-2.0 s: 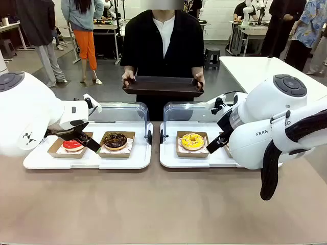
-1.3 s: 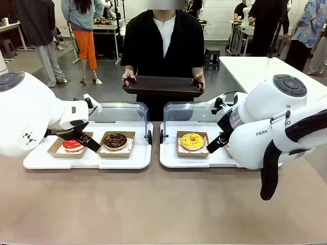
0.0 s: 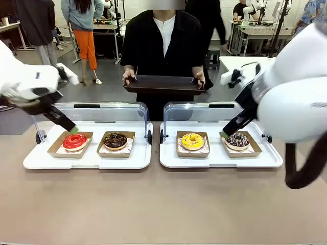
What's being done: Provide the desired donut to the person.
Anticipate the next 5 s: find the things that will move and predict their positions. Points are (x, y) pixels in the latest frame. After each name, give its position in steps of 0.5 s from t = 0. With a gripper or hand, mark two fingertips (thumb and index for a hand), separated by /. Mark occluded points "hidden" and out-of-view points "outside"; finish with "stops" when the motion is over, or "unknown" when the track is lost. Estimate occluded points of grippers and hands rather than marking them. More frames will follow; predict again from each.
dark serving tray with handles: (165, 85) (164, 85) (164, 86) (164, 86) (164, 86) (163, 85) (161, 82) (159, 82) (156, 80) (153, 81) (150, 79)
hand on the left: (134, 77)/(128, 84) (134, 77)/(128, 84) (134, 77)/(128, 84) (134, 77)/(128, 85) (133, 77)/(128, 85) (132, 75)/(127, 84) (132, 72)/(126, 81) (130, 72)/(124, 82) (127, 70)/(121, 80) (125, 69)/(119, 79) (121, 68)/(115, 78)
hand on the right: (197, 75)/(200, 86) (197, 75)/(200, 86) (197, 75)/(200, 87) (197, 75)/(200, 87) (197, 76)/(199, 87) (196, 75)/(199, 86) (195, 73)/(198, 84) (195, 73)/(198, 84) (207, 69)/(214, 79) (235, 63)/(242, 70) (235, 76)/(242, 88)
robot's left gripper: (77, 133)/(60, 120) (48, 119)/(31, 105) (50, 123)/(34, 109) (38, 108)/(40, 98) outside/(13, 80) outside/(1, 82) outside stops
robot's right gripper: (244, 124)/(225, 136) (280, 106)/(257, 122) (275, 110)/(253, 126) (282, 96)/(274, 106) (323, 72)/outside outside outside outside stops

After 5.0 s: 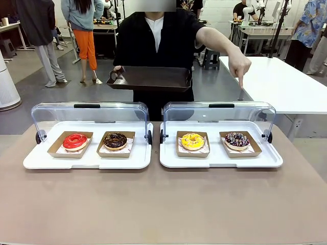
dark serving tray with handles: (150, 79) (149, 79) (149, 80) (152, 80) (154, 80) stops
hand on the right: (235, 76)/(242, 88) (232, 76)/(240, 88) (229, 77)/(236, 89) (230, 78)/(238, 90) (232, 79)/(241, 92) (234, 79)/(242, 94) (234, 80)/(242, 95) (234, 80)/(241, 96) (233, 81)/(240, 97) stops
robot's right gripper: outside outside outside outside (295, 106)/(308, 121) (270, 129)/(280, 146) (269, 132)/(275, 147) (266, 130)/(273, 146) (263, 133)/(271, 149) (257, 141)/(263, 158) (254, 145)/(260, 160)

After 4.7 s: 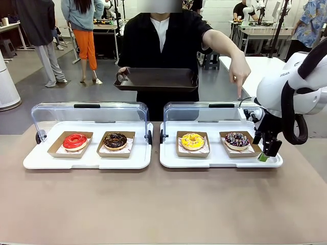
chocolate donut with white sprinkles in a cardboard box: (240, 144) (240, 144) (240, 144) (240, 144) (240, 144) (244, 144) (248, 145) (253, 145) (263, 125) (253, 95) (245, 87)
hand on the right: (232, 82)/(239, 97) (232, 82)/(239, 98) (232, 82)/(240, 98) (233, 83)/(240, 98) (233, 84)/(240, 99) (233, 82)/(240, 96) (233, 79)/(240, 92) (233, 77)/(239, 88) (215, 79)/(219, 87) (197, 74)/(200, 84) (195, 72)/(199, 83)
robot's right gripper: (255, 145)/(262, 161) (253, 145)/(259, 159) (253, 145)/(258, 159) (252, 149)/(258, 163) (252, 152)/(255, 162) (253, 157)/(253, 159) (254, 157)/(254, 157) (265, 152)/(266, 152) (282, 135)/(282, 135) (273, 97)/(273, 97) (256, 89)/(256, 89)

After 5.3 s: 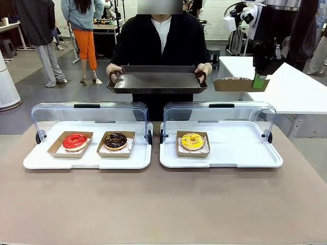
chocolate donut with white sprinkles in a cardboard box: (241, 85) (242, 85) (242, 85) (242, 85) (242, 85) (238, 77) (206, 47) (189, 57) (187, 69) (187, 77) (187, 82)
dark serving tray with handles: (157, 80) (160, 89) stops
hand on the left: (121, 69)/(114, 82) (118, 81)/(111, 90) (119, 81)/(112, 91) (116, 81)/(110, 91) (115, 81)/(109, 91) (118, 81)/(111, 92) stops
hand on the right: (196, 71)/(201, 82) (201, 79)/(207, 89) (202, 81)/(209, 92) (200, 81)/(207, 92) (199, 80)/(206, 91) (200, 80)/(208, 92) (201, 80)/(208, 91) (202, 80)/(209, 91) stops
robot's right gripper: (257, 87)/(257, 87) (257, 87)/(257, 87) (257, 87)/(257, 87) (257, 87)/(257, 87) (257, 87)/(257, 87) (252, 76)/(253, 76) (218, 49)/(218, 49) (198, 61)/(198, 61) (196, 72)/(196, 72) (196, 81)/(196, 81) (196, 85)/(197, 86)

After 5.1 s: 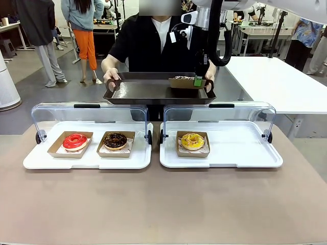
chocolate donut with white sprinkles in a cardboard box: (188, 83) (188, 85) (186, 88) (185, 88) (183, 88) (182, 89) (182, 88) (186, 81) (188, 77) stops
dark serving tray with handles: (159, 89) (159, 90) (158, 90) (157, 90) (155, 89) (153, 91) (154, 89) (161, 83) (165, 79) stops
hand on the left: (118, 79)/(111, 89) (117, 81)/(110, 91) (115, 81)/(109, 91) (114, 81)/(108, 91) (112, 81)/(107, 91) (111, 82)/(105, 92) (112, 80)/(106, 90) (121, 74)/(117, 82) (128, 71)/(124, 78) (129, 72)/(125, 79) (131, 73)/(127, 79)
hand on the right: (203, 79)/(208, 90) (202, 80)/(207, 91) (202, 80)/(207, 91) (201, 80)/(206, 90) (199, 79)/(204, 89) (199, 79)/(202, 91) (200, 79)/(202, 90) (202, 74)/(205, 84) (203, 71)/(206, 80) (201, 71)/(205, 80) (199, 72)/(203, 81)
robot's right gripper: (197, 86)/(197, 86) (197, 88)/(198, 91) (196, 84)/(199, 90) (196, 82)/(200, 89) (197, 80)/(200, 88) (230, 65)/(237, 74) (266, 92)/(275, 105) (267, 100)/(274, 114) (270, 96)/(277, 109) (303, 81)/(315, 94) (316, 84)/outside

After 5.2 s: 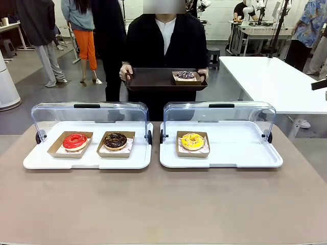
hand on the left: (131, 73)/(128, 80) (119, 71)/(112, 71) (90, 61)/(81, 62) (76, 73)/(68, 83) (75, 77)/(66, 90) (72, 78)/(64, 91) (70, 79)/(62, 92) (72, 79)/(64, 92) (75, 79)/(68, 92) (78, 79)/(71, 92) (80, 79)/(72, 91)
robot's left gripper: outside outside outside outside outside outside outside outside (14, 125)/(29, 111) (37, 141)/(51, 127) (40, 143)/(54, 129)

